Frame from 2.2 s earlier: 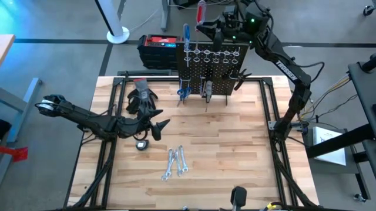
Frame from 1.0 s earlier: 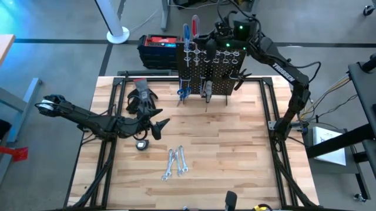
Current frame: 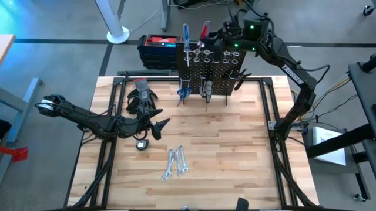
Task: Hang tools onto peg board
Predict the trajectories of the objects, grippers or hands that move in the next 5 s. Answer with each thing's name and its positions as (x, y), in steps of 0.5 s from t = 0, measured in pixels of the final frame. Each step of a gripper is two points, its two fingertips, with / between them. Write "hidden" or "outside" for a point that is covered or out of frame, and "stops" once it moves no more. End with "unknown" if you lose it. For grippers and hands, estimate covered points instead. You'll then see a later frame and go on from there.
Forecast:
red-handled screwdriver: (201, 39) (197, 47) stops
silver wrench: (169, 166) (169, 166) (169, 166) (169, 166) (169, 166) (169, 166) (169, 166) (169, 166) hidden hidden (178, 138)
silver wrench: (170, 162) (170, 162) (170, 162) (170, 162) (170, 162) (170, 162) (170, 162) (170, 162) hidden hidden (166, 155)
robot's left gripper: (163, 110)/(170, 119) (164, 111)/(170, 119) (164, 111)/(170, 119) (161, 115)/(168, 124) (156, 130)/(162, 139) (154, 141)/(161, 148) (159, 146)/(167, 152) (163, 154)/(173, 159) (175, 160)/(176, 160) (174, 150)/(174, 150) (179, 137)/(179, 137)
robot's right gripper: (201, 40)/(203, 36) (195, 44)/(198, 41) (196, 40)/(200, 34) (215, 42)/(219, 33) (221, 77)/(224, 69) (221, 107)/(223, 99) (223, 116)/(226, 108) (224, 125)/(226, 117) (224, 126)/(226, 120) (225, 127)/(226, 123) (225, 127)/(226, 126)

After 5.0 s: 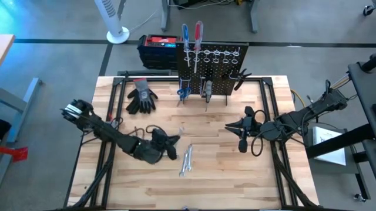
silver wrench: (178, 138) (184, 121) (191, 111) (198, 101) (203, 93) stops
robot's left gripper: (179, 137)/(179, 137) (185, 119)/(185, 119) (199, 109)/(199, 109) (200, 103)/(200, 103) (199, 102)/(200, 103) (194, 109)/(197, 114) (183, 136)/(186, 140) (174, 153)/(175, 158) (160, 153)/(161, 158) (157, 155)/(158, 161) (156, 158)/(157, 164)
robot's right gripper: (225, 127)/(226, 126) (226, 127)/(226, 125) (228, 125)/(228, 124) (229, 124)/(229, 123) (229, 124)/(229, 123) (229, 126)/(229, 125) (229, 126)/(229, 124) (222, 130)/(223, 129) (202, 147)/(202, 146) (180, 154)/(180, 154) (177, 157)/(177, 157)

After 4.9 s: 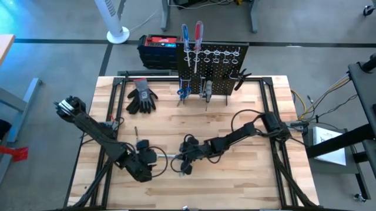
silver wrench: (166, 156) (166, 156) (166, 156) (166, 156) (166, 156) (166, 156) (166, 157) (168, 157) (171, 156) (181, 145) (193, 125)
robot's left gripper: (156, 158)/(157, 164) (156, 158)/(157, 164) (156, 158)/(156, 164) (155, 154)/(155, 160) (156, 151)/(156, 157) (158, 153)/(158, 159) (158, 153)/(158, 159) (160, 154)/(159, 159) (159, 158)/(159, 158) (179, 155)/(179, 155) (195, 128)/(195, 128)
robot's right gripper: (177, 158)/(177, 158) (176, 154)/(176, 154) (177, 155)/(177, 155) (177, 157)/(177, 157) (177, 157)/(177, 157) (177, 157)/(177, 157) (177, 158)/(177, 158) (177, 157)/(177, 157) (178, 157)/(178, 157) (194, 138)/(194, 137) (211, 136)/(213, 132)

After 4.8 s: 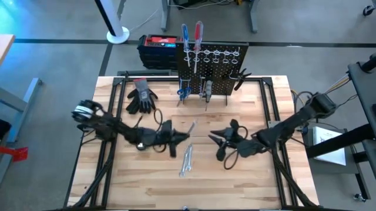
silver wrench: (190, 131) (197, 116) (199, 106) (198, 104) (199, 102) stops
robot's left gripper: (189, 136)/(189, 136) (199, 120)/(199, 120) (200, 112)/(200, 112) (199, 111)/(199, 111) (197, 109)/(198, 110) (196, 113)/(197, 115) (184, 139)/(184, 141) (182, 158)/(182, 161) (182, 173)/(182, 176) (185, 171)/(185, 174) (184, 148)/(185, 151)
robot's right gripper: (209, 135)/(210, 132) (212, 136)/(213, 133) (212, 136)/(214, 133) (212, 135)/(214, 133) (213, 135)/(214, 132) (213, 135)/(214, 132) (208, 143)/(209, 140) (196, 154)/(196, 151) (188, 158)/(189, 155) (184, 153)/(185, 151) (187, 152)/(188, 149)

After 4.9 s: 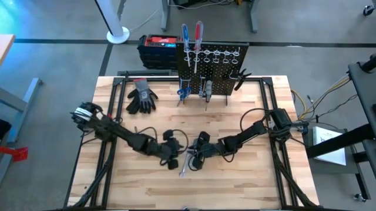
silver wrench: (185, 164) (185, 164) (185, 160) (184, 157) (184, 156) (184, 156) (183, 157) (181, 157) (179, 156) (177, 155) (173, 154)
robot's left gripper: (183, 148)/(184, 151) (188, 150)/(188, 153) (187, 147)/(188, 149) (181, 144)/(182, 147) (179, 144)/(181, 146) (179, 143)/(181, 145) (179, 143)/(181, 145) (182, 144)/(183, 145) (181, 145)/(183, 146) (179, 146)/(180, 148) (165, 138)/(167, 139)
robot's right gripper: (187, 151)/(188, 149) (194, 149)/(194, 147) (198, 147)/(199, 145) (200, 149)/(200, 146) (198, 160)/(197, 153) (190, 166)/(188, 158) (187, 165)/(186, 161) (185, 163)/(183, 159) (183, 165)/(181, 162) (185, 162)/(185, 158) (191, 158)/(191, 154)

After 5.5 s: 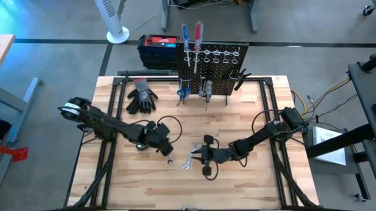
robot's left gripper: (167, 136)/(168, 138) (165, 135)/(166, 138) (165, 141)/(164, 144) (171, 134)/(171, 136) (171, 139)/(171, 141) (163, 138)/(163, 140) (162, 139)/(162, 141) (162, 138)/(162, 140) (161, 139)/(161, 141) (162, 137)/(162, 139) (163, 143)/(163, 145)

